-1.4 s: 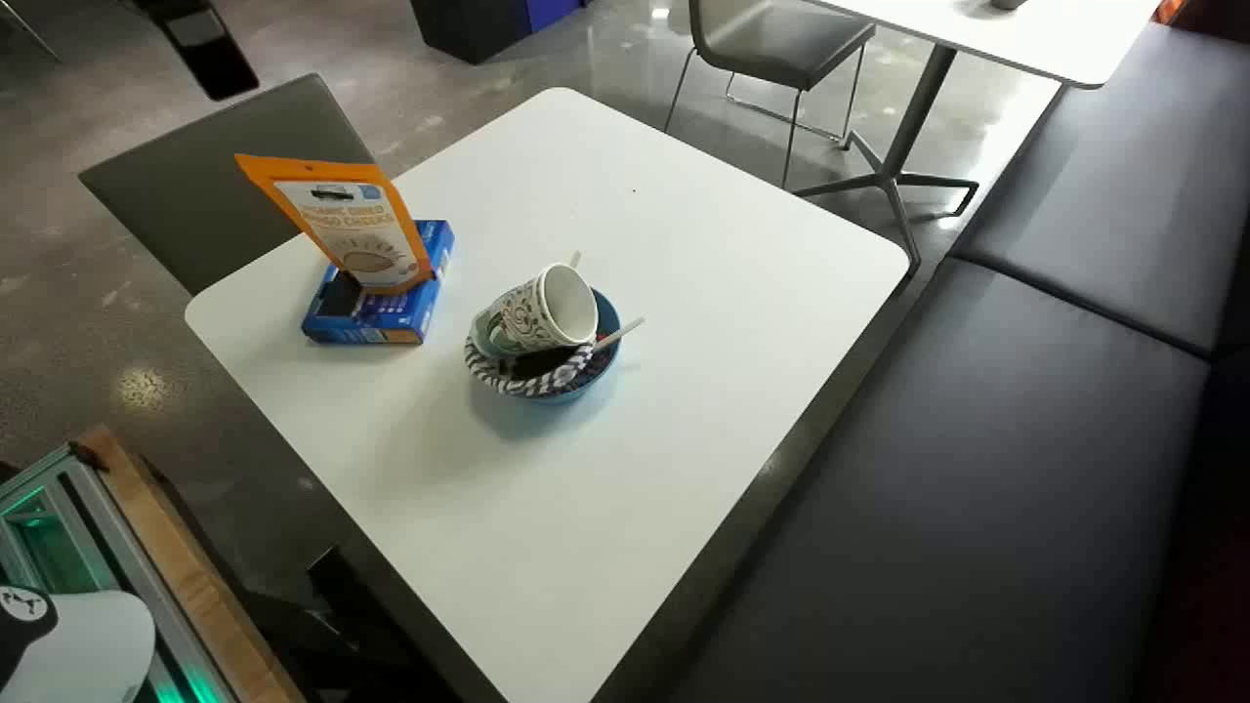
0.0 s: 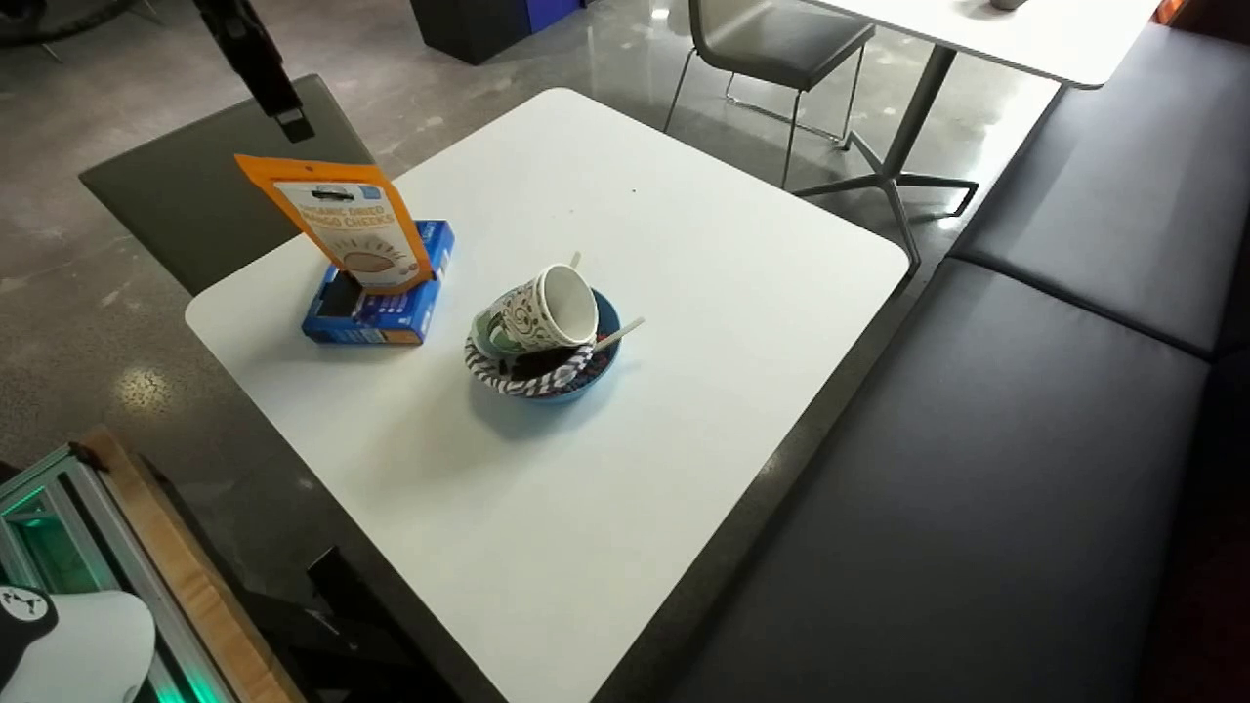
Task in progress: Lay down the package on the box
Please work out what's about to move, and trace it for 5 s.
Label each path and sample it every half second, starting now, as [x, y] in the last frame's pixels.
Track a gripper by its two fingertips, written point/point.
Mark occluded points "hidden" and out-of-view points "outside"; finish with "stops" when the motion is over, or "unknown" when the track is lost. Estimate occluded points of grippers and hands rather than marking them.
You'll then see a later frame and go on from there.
orange dried mango pouch: [346, 221] [346, 221] [335, 210] [323, 198] [241, 223] [224, 285] [252, 327] [275, 318] [294, 298] [313, 277] [321, 264]
gripper: [306, 138]/[274, 83] [333, 191]/[309, 142] [339, 186]/[331, 167] [297, 130]/[297, 129] [202, 126]/[202, 126] [193, 211]/[193, 211] [236, 262]/[236, 262] [258, 268]/[258, 268] [298, 239]/[298, 239] [319, 202]/[319, 202] [325, 178]/[325, 177]

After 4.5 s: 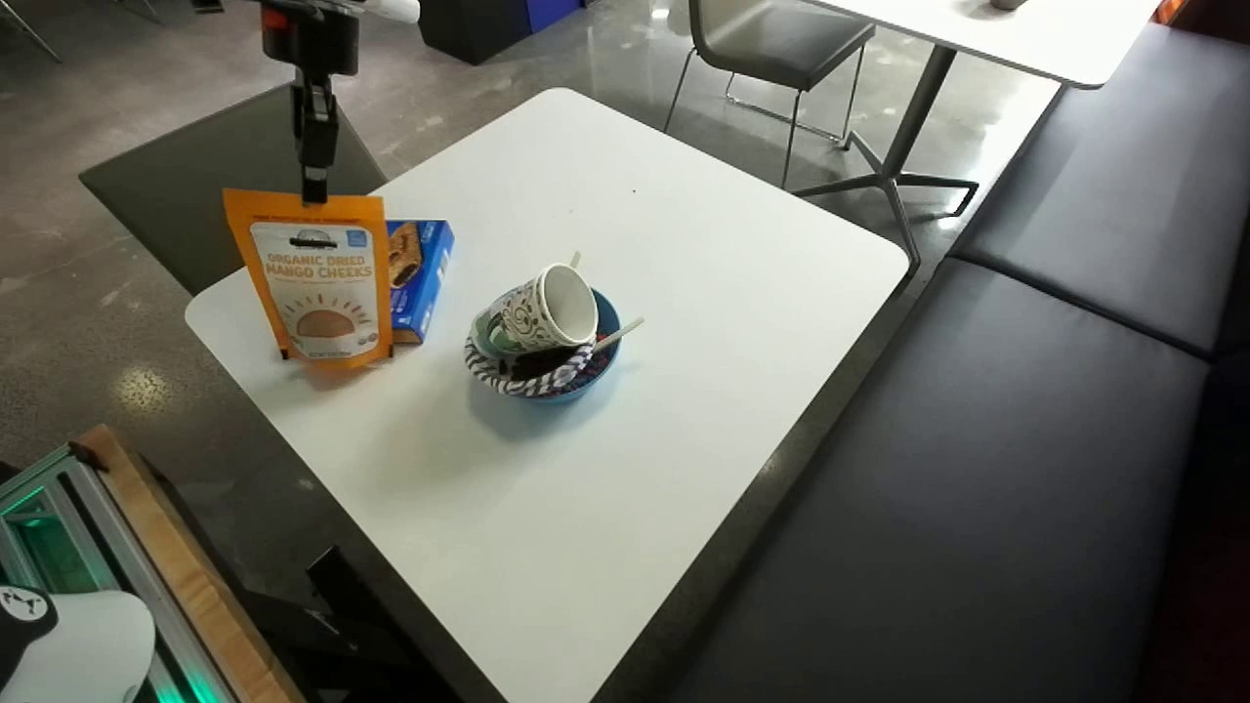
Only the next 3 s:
orange dried mango pouch: [314, 275] [322, 264] [341, 259] [358, 261] stops
gripper: [320, 199]/[320, 199] [326, 178]/[326, 177] [358, 185]/[358, 184] [389, 202]/[388, 202] [407, 181]/[396, 174] [391, 73]/[345, 69] outside

